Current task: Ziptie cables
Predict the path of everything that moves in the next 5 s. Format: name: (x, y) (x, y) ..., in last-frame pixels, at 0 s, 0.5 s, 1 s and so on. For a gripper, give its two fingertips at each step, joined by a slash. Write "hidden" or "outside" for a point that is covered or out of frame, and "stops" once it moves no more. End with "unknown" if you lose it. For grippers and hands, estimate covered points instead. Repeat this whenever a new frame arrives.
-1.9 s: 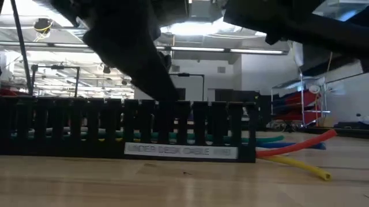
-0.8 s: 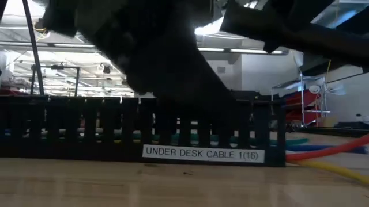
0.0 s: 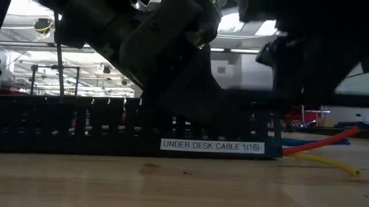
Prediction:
black slotted cable duct: (140, 128) (139, 128) (137, 129) (131, 129) (123, 129) (114, 129) (115, 128) (118, 128) (122, 128) (124, 128) (125, 128)
long black duct cover: (295, 99) (297, 105) (299, 111) (293, 112) (281, 110) (269, 108) (265, 106) (262, 103) (260, 101) (256, 102) (252, 104)
red cable: (322, 143) (320, 145) (318, 147) (307, 147) (289, 147) (271, 146) (275, 145) (285, 144) (295, 142) (301, 144) (302, 146)
yellow cable: (325, 160) (323, 162) (321, 163) (308, 164) (287, 164) (266, 163) (272, 165) (283, 167) (295, 169) stops
blue cable: (315, 143) (313, 144) (310, 145) (299, 145) (281, 145) (264, 144) (268, 144) (278, 144) (287, 143) (292, 144) (293, 145)
green cable: (193, 135) (191, 136) (188, 136) (179, 137) (164, 136) (150, 136) (152, 135) (159, 135) (166, 135) (172, 135) (176, 135)
black zip tie: (59, 55) (55, 53) (51, 51) (40, 50) (26, 50) (12, 50) (10, 50) (12, 51) (14, 52) (30, 52) (41, 52)
left gripper: (236, 141)/(242, 126) (241, 126)/(246, 112) (246, 111)/(250, 98) (234, 100)/(238, 88) (211, 92)/(216, 82) (188, 83)/(194, 76) (172, 99)/(179, 87) (158, 120)/(166, 102) (144, 141)/(154, 118) (145, 125)/(157, 112) (106, 117)/(131, 113)
right gripper: (291, 114)/(280, 103) (292, 119)/(278, 108) (294, 123)/(277, 113) (282, 125)/(267, 114) (262, 124)/(251, 113) (242, 123)/(235, 112) (235, 120)/(230, 110) (232, 116)/(228, 106) (228, 113)/(225, 103) (218, 113)/(221, 103) (210, 114)/(217, 103)

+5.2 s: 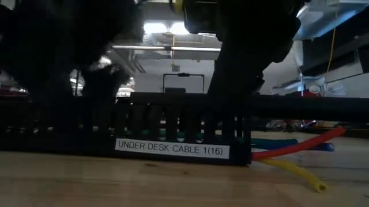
black slotted cable duct: (125, 128) (140, 128) (147, 126) (142, 128) (149, 128) (172, 127) (161, 128) (164, 129) (172, 129) (180, 128) (184, 129)
long black duct cover: (250, 103) (245, 98) (242, 96) (240, 102) (238, 101) (228, 95) (226, 101) (227, 102) (223, 99) (219, 96) (216, 96)
red cable: (301, 146) (327, 150) (334, 149) (328, 149) (335, 150) (358, 156) (347, 155) (349, 155) hidden hidden hidden
yellow cable: (295, 169) (333, 172) (340, 166) (333, 168) (333, 168) hidden (352, 164) (355, 164) hidden hidden hidden
blue cable: (293, 145) (326, 147) (332, 146) (326, 146) (333, 146) (356, 147) (345, 146) (348, 147) hidden hidden hidden
green cable: (175, 135) (195, 135) (208, 132) (202, 135) (209, 135) (235, 133) (228, 134) (232, 135) (239, 135) (246, 135) (254, 135)
black zip tie: (40, 52) hidden (52, 58) (62, 63) hidden hidden (14, 64) hidden hidden hidden hidden
left gripper: (65, 124)/(101, 121) (92, 141)/(112, 125) (115, 137)/(128, 122) (61, 102)/(94, 111) (72, 128)/(91, 120) (80, 126)/(97, 117) (55, 86)/(89, 100) (28, 129)/(68, 122) (36, 132)/(67, 123) (44, 135)/(67, 123) (53, 122)/(75, 118)
right gripper: (209, 114)/(217, 103) (197, 109)/(208, 99) (174, 106)/(190, 97) (179, 112)/(195, 102) (173, 110)/(190, 100) (150, 103)/(172, 96) (150, 108)/(172, 99) (152, 109)/(174, 100) (145, 106)/(167, 98) (137, 103)/(161, 96) (130, 102)/(155, 95)

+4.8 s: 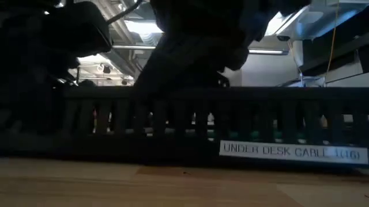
green cable: (251, 135) (258, 134) (263, 134) (264, 134) (264, 134) (264, 134) (264, 134) (264, 136) (266, 137) (267, 139) (268, 140)
black zip tie: hidden hidden (31, 59) (24, 53) hidden hidden hidden hidden hidden hidden (7, 56)
left gripper: (49, 137)/(66, 124) (60, 99)/(89, 109) (40, 56)/(82, 91) (2, 56)/(40, 85) (7, 115)/(17, 105) (6, 115)/(17, 105) (9, 108)/(20, 99) (10, 78)/(25, 77) (6, 60)/(28, 75) (2, 42)/(32, 73) (7, 34)/(46, 72)
right gripper: (133, 102)/(157, 95) (126, 102)/(152, 96) (122, 103)/(150, 97) stops

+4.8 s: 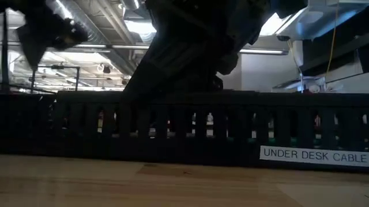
green cable: (268, 140) (268, 140) (264, 140) (259, 140) (256, 139) (255, 139) (257, 139) (259, 140) (261, 140) (264, 141) (268, 142)
black zip tie: (5, 55) (11, 59) hidden hidden hidden (44, 63) (29, 65) (14, 68) hidden hidden hidden
left gripper: (0, 32)/(34, 71) (18, 37)/(65, 74) (26, 75)/(73, 93) (29, 121)/(68, 116) (36, 111)/(73, 107) (40, 101)/(79, 103) (39, 88)/(77, 98) (38, 75)/(76, 94) (28, 97)/(63, 104) (17, 118)/(51, 115) (25, 128)/(47, 119)

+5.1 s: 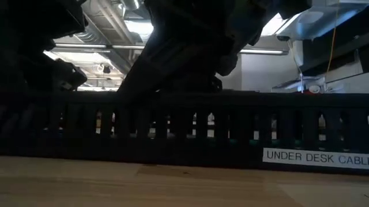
long black duct cover: (210, 99) (209, 100) (209, 100) (205, 98) (202, 97) (206, 100) (211, 104) (210, 104) (209, 104) (211, 104) (212, 105)
green cable: (268, 142) (259, 139) (256, 138) (268, 139) (276, 139) (272, 139) (266, 139) (267, 140) (267, 140) (265, 140) (264, 140)
black zip tie: hidden hidden hidden hidden hidden hidden (18, 78) hidden hidden hidden (37, 75)
left gripper: (26, 129)/(46, 119) (25, 127)/(44, 117) (26, 126)/(45, 117) (29, 130)/(51, 119) (38, 133)/(61, 122) (35, 108)/(63, 107) (23, 85)/(57, 96) (21, 107)/(51, 112) (12, 101)/(49, 108) (19, 109)/(53, 112) (39, 110)/(71, 109)
right gripper: (116, 103)/(145, 98) (111, 103)/(140, 98) (110, 103)/(140, 98) (109, 101)/(139, 96) (107, 100)/(137, 95) (110, 104)/(139, 98) (114, 108)/(142, 102) (113, 108)/(141, 102) (112, 107)/(141, 102) (114, 109)/(142, 103) (116, 109)/(144, 103)

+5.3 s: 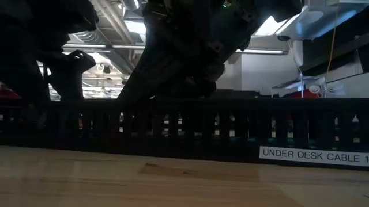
long black duct cover: (212, 105) (210, 105) (207, 104) (202, 104) (202, 106) (201, 106) (197, 105) (188, 102) (184, 103) stops
green cable: (265, 140) (264, 140) (269, 140) (274, 140) (270, 139) (268, 139) (269, 138) (274, 137) (270, 137) (268, 137) (272, 138)
black zip tie: (46, 75) (29, 81) (20, 83) hidden (29, 78) hidden hidden hidden hidden hidden hidden
left gripper: (46, 118)/(76, 115) (32, 119)/(56, 117) (29, 128)/(44, 121) (32, 126)/(49, 120) (15, 113)/(47, 114) (1, 107)/(34, 112) (4, 124)/(25, 121) (4, 128)/(21, 122) (1, 122)/(14, 118) (0, 119)/(8, 116) (0, 122)/(3, 117)
right gripper: (117, 110)/(145, 103) (113, 109)/(141, 103) (104, 107)/(134, 102) (82, 105)/(116, 102) (85, 108)/(118, 103) (84, 108)/(117, 103) (72, 106)/(108, 103) (45, 102)/(87, 99) (34, 103)/(78, 101) (26, 104)/(71, 102) (12, 103)/(59, 101)

